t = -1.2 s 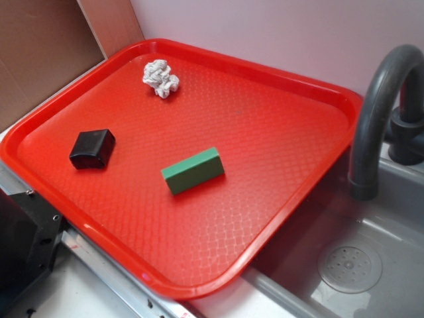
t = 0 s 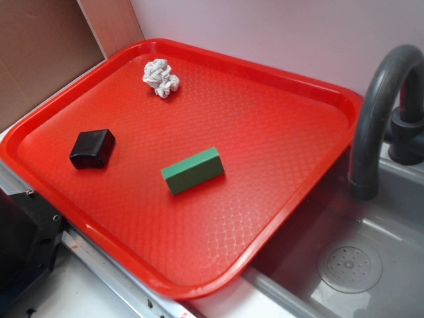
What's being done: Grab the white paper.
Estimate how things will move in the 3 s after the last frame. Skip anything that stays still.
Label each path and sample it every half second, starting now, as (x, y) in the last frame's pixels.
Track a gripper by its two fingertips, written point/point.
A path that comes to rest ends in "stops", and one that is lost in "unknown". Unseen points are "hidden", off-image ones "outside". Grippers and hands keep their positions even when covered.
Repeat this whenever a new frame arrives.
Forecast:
crumpled white paper: (161, 78) (161, 78) (161, 78) (162, 78) (163, 76) (162, 77) (131, 56)
robot's right gripper: outside (90, 24)/(137, 9) (120, 57)/(165, 47) (137, 78)/(179, 71) (146, 87)/(186, 80) (158, 88)/(180, 85) (139, 65)/(154, 63)

